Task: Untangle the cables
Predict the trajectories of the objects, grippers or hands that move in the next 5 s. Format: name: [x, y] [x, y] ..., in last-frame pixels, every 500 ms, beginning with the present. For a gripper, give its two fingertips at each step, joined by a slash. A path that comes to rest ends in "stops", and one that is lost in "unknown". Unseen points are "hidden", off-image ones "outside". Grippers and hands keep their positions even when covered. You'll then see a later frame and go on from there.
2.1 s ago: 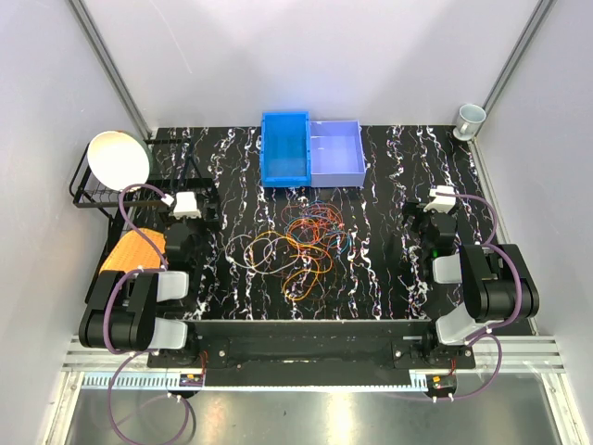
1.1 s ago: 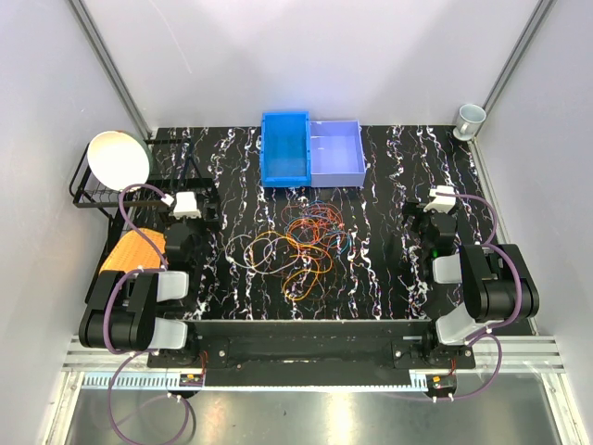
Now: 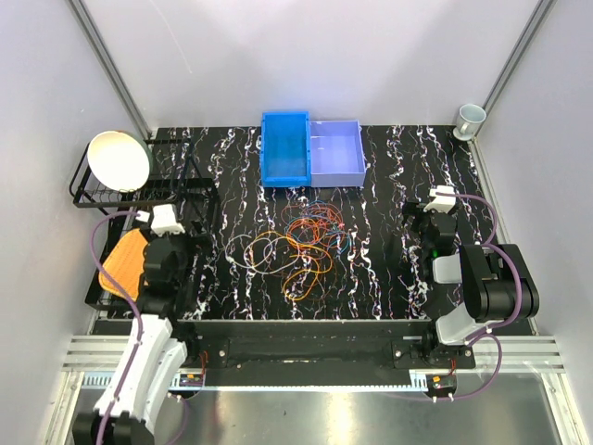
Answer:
thin dark brown cable: [302, 266] [302, 266] [302, 266] [302, 266] [302, 266] [302, 266] [302, 266] [302, 263] [300, 255] [288, 219] [286, 212]
robot's left gripper: [171, 226]/[203, 221] [179, 238]/[205, 224] [169, 267]/[192, 243] [192, 266]/[221, 251] [228, 266]/[259, 261] [256, 271]/[280, 270] [261, 275]/[278, 273] [268, 273]/[268, 273] [274, 251]/[274, 251] [268, 137]/[268, 137] [273, 161]/[273, 161]
robot's right gripper: [406, 205]/[435, 207] [406, 204]/[435, 207] [406, 204]/[435, 207] [408, 189]/[438, 192] [387, 180]/[406, 190] [362, 207]/[378, 221] [361, 212]/[377, 225] [361, 217]/[378, 229] [360, 221]/[377, 233] [353, 197]/[368, 202] [332, 211]/[345, 210]

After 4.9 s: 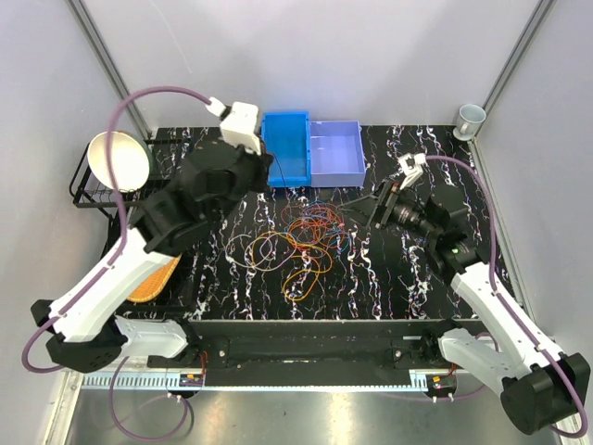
thin dark brown cable: [286, 212] [285, 210] [285, 210] [285, 210] [285, 210] [286, 210] [289, 203] [304, 153] [318, 131] [325, 120] [332, 109]
robot's left gripper: [270, 155]/[270, 155] [271, 155]/[271, 155] [272, 158]/[272, 158] [272, 158]/[272, 158] [273, 159]/[273, 159] [273, 159]/[273, 159] [272, 159]/[275, 160] [225, 167]/[263, 172] [221, 179]/[257, 181] [228, 185]/[262, 190] [233, 189]/[267, 196]
robot's right gripper: [338, 207]/[350, 206] [319, 215]/[333, 221] [316, 205]/[326, 225] [301, 218]/[312, 240] [296, 213]/[305, 234] [292, 215]/[299, 231] [291, 225]/[291, 225] [320, 128]/[320, 128] [331, 100]/[331, 100] [344, 71]/[344, 71] [346, 62]/[346, 62]

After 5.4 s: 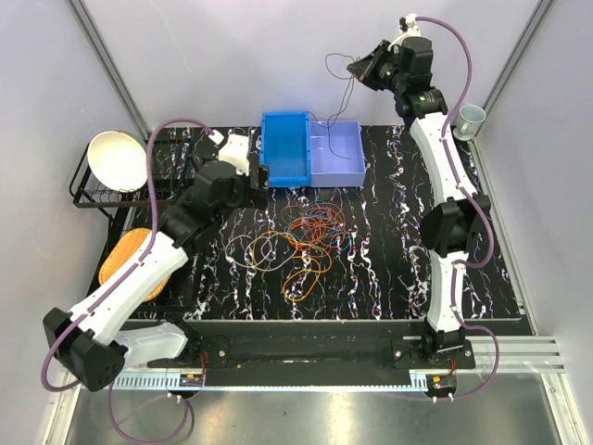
thin dark brown cable: [336, 101] [336, 124] [332, 146] [333, 152] [335, 158] stops
robot's left gripper: [230, 179]/[265, 185] [221, 183]/[256, 189] [218, 183]/[254, 188] [217, 182]/[253, 188] [220, 184]/[255, 190] [240, 194]/[273, 204] [258, 223]/[288, 228] [286, 236]/[307, 242] [299, 226]/[315, 232] [298, 229]/[310, 233] [305, 232]/[307, 233]
robot's right gripper: [349, 68]/[349, 68] [345, 92]/[345, 92] [339, 132]/[339, 132] [333, 122]/[346, 129] [343, 127]/[362, 138] [352, 173]/[372, 183] [351, 207]/[371, 217] [353, 216]/[372, 225] [354, 219]/[373, 227] stops

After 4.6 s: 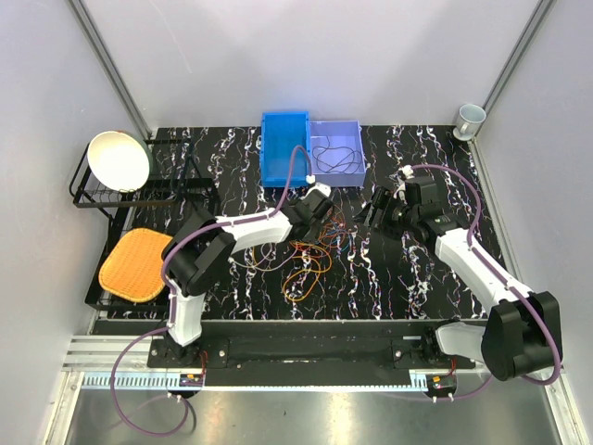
thin pink cable: [314, 223] [314, 219] [313, 206] [309, 179] [303, 161] [305, 167] [303, 167] [301, 167] [301, 167] [301, 167] [301, 180]
robot's left gripper: [299, 229]/[310, 233] [305, 232]/[306, 232] [308, 214]/[308, 214] [302, 97]/[302, 97] [279, 85]/[279, 85] [288, 102]/[288, 102] [286, 99]/[286, 99] [284, 97]/[284, 97] [283, 98]/[283, 98] [283, 97]/[283, 97] [277, 93]/[277, 93]
robot's right gripper: [354, 221]/[372, 229] [354, 222]/[372, 229] [354, 219]/[372, 227] [355, 214]/[373, 222] [343, 201]/[358, 203] [315, 218]/[330, 217] [302, 217]/[317, 216] [297, 211]/[308, 210] [292, 203]/[302, 203] [290, 203]/[298, 202] [293, 200]/[293, 200]

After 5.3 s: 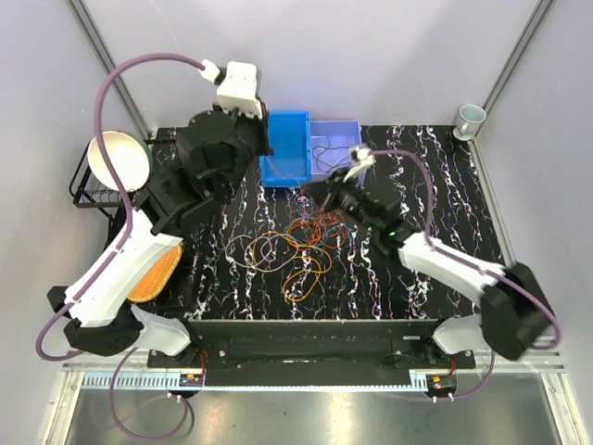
thin pink cable: [300, 187] [318, 207] [327, 242] [319, 248] [321, 254] stops
blue cable: [316, 223] [319, 242] [319, 262] [316, 272] stops
robot's left gripper: [266, 111]/[266, 111] [282, 174]/[282, 174] [304, 195]/[304, 195] [323, 238]/[323, 238] [334, 246]/[338, 248] [329, 253]/[338, 256] [329, 250]/[341, 254] [325, 250]/[338, 254] [330, 244]/[341, 247] [338, 243]/[339, 243] [335, 242]/[335, 242]
robot's right gripper: [303, 184]/[303, 184] [322, 147]/[322, 147] [323, 160]/[323, 160] [342, 214]/[342, 214] [344, 224]/[344, 224] [343, 233]/[343, 233] [342, 236]/[342, 236] [340, 237]/[340, 237] [340, 233]/[340, 233] stops

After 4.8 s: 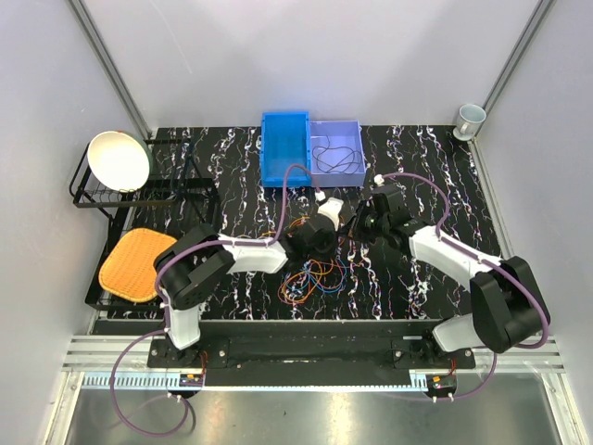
thin pink cable: [323, 254] [323, 251] [322, 246] [322, 243] [322, 243] [322, 243] [322, 243] [322, 243] [322, 218] [316, 161] [299, 110]
robot's left gripper: [337, 242]/[337, 242] [330, 232]/[330, 232] [319, 206]/[319, 206] [319, 197]/[319, 197] [321, 200]/[321, 200] [319, 203]/[319, 203] [318, 205]/[318, 205] [317, 204]/[317, 204] [295, 208]/[325, 217] [238, 224]/[272, 228] [209, 256]/[244, 258]
robot's right gripper: [339, 233]/[339, 233] [334, 217]/[340, 220] [335, 203]/[355, 212] [346, 220]/[368, 230] [343, 243]/[362, 252] [343, 245]/[356, 251] [343, 242]/[357, 248] [347, 244]/[347, 244] [344, 209]/[344, 209] [341, 118]/[341, 118] [322, 37]/[322, 37]

